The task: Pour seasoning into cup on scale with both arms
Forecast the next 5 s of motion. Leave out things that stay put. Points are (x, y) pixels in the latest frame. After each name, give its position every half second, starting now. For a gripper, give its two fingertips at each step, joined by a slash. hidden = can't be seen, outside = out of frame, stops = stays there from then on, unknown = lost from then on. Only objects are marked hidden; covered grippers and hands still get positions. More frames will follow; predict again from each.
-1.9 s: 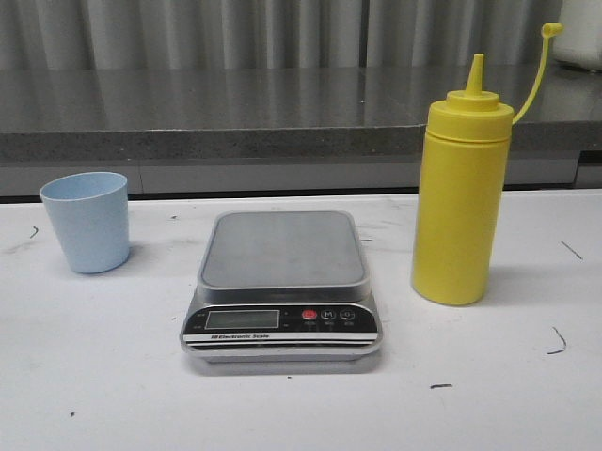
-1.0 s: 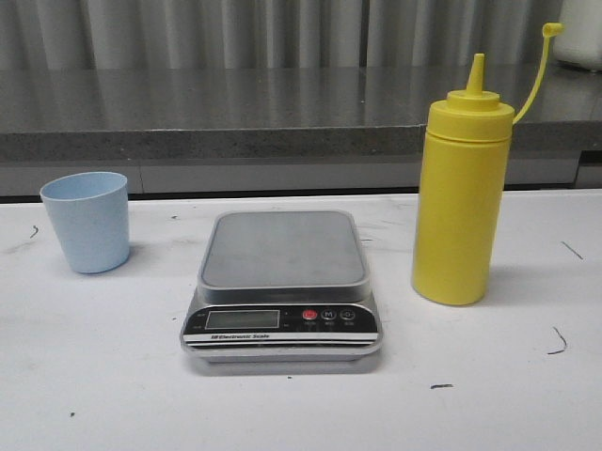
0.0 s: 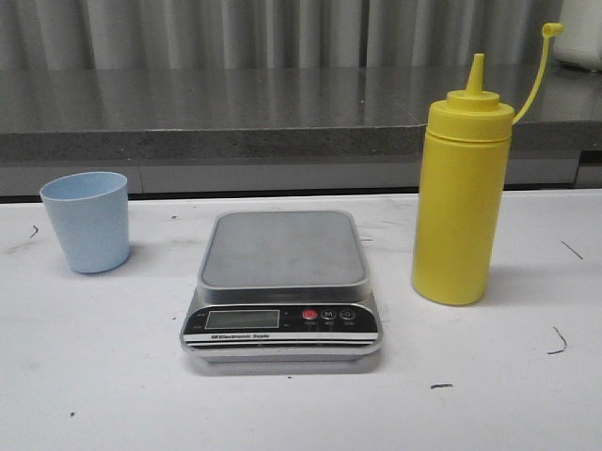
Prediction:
light blue cup: (88, 222) (88, 222) (88, 222) (88, 222) (88, 222) (88, 222) (88, 222) (100, 148) (168, 95) (274, 144) (282, 188)
robot's left gripper: outside outside outside outside outside/(9, 142) (8, 198)/(61, 199) (51, 208)/(78, 208) (55, 171)/(59, 171) (144, 51)/(148, 51) (250, 139)/(253, 139) (257, 176)/(260, 177)

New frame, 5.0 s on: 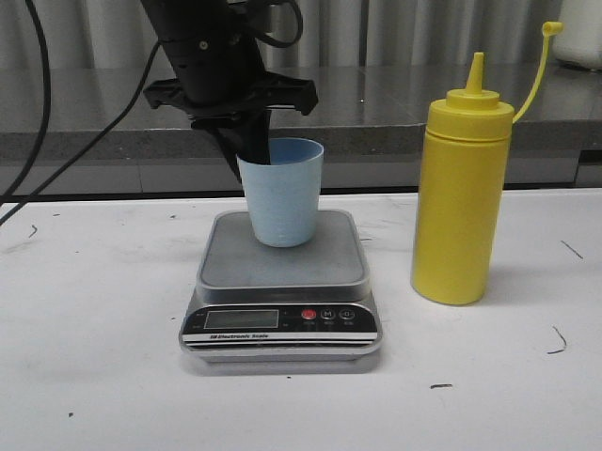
robot's left gripper: (257, 177)/(260, 178) (235, 152)/(271, 156) outside outside outside outside stops
robot's right gripper: outside outside outside outside outside outside outside outside (481, 216)/(557, 200) (443, 208)/(513, 196) (415, 218)/(477, 209)

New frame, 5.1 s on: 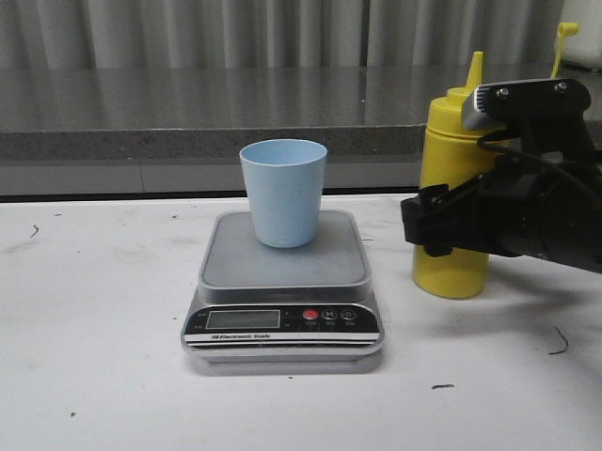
yellow squeeze bottle: (461, 187) (484, 179) (467, 71) (437, 109) (438, 105) (426, 92) (430, 69) (513, 18) (550, 62) (517, 126) (509, 160)
robot's right gripper: (416, 218)/(473, 209) (437, 208)/(490, 199) (442, 116)/(484, 92) (438, 156)/(445, 109) (454, 140)/(440, 91) (444, 123)/(427, 74) (431, 123)/(436, 71) (500, 44)/(545, 3) (504, 111)/(560, 94) (456, 170)/(506, 159) (457, 194)/(507, 186)

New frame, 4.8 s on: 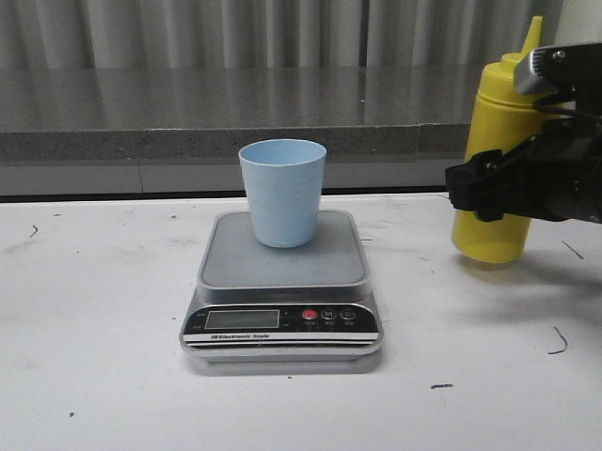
yellow squeeze bottle: (506, 153) (515, 171) stops
robot's right gripper: (455, 187)/(504, 178) (469, 202)/(521, 197) (463, 210)/(528, 203) (511, 249)/(588, 241) outside outside outside outside outside stops

